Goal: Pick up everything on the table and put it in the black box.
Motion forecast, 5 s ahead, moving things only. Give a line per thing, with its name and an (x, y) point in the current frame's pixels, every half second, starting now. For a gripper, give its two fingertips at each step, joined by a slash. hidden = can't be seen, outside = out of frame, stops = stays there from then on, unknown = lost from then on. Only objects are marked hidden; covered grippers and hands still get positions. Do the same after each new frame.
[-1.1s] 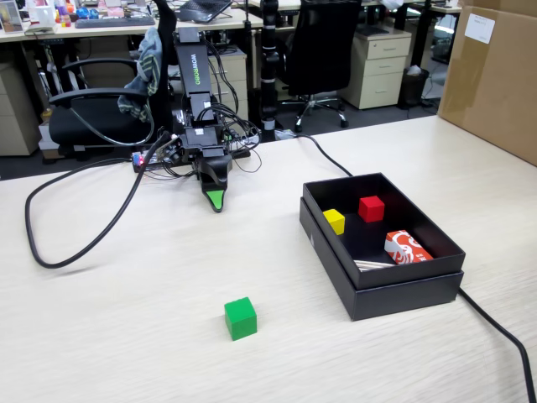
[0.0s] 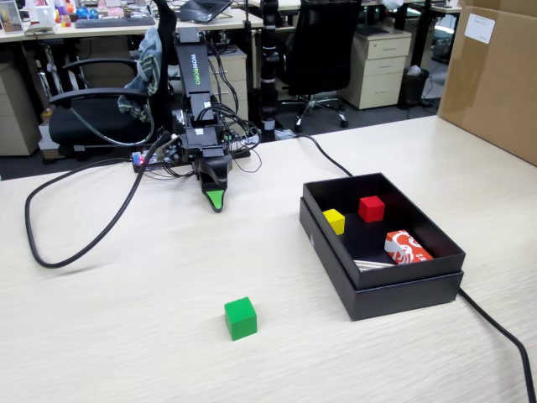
green cube: (241, 318) (241, 318) (241, 318) (241, 318) (241, 318) (241, 318) (235, 291) (297, 205) (340, 174) (344, 210) (347, 238)
robot gripper: (217, 211)/(218, 212) (216, 204)/(219, 200) (213, 200)/(221, 192) (218, 226)/(226, 225) (227, 268)/(239, 274) (236, 309)/(251, 323) (235, 295)/(245, 304) (294, 207)/(312, 212) (335, 175)/(361, 179) (339, 209)/(369, 217) (332, 229)/(363, 237)

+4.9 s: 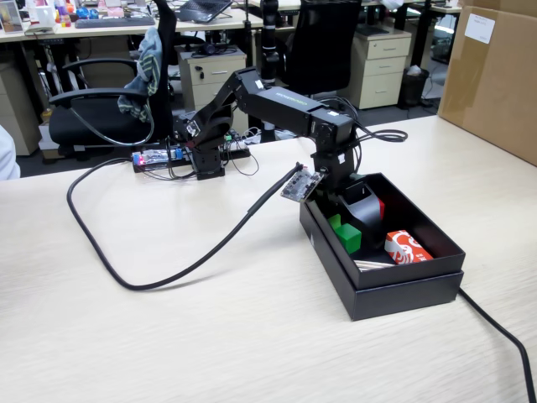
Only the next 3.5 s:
robot gripper: (342, 236)/(376, 247) (290, 200)/(310, 196) (238, 165)/(243, 146) (234, 180)/(237, 169) (229, 196)/(231, 192) (226, 209)/(226, 210) stops

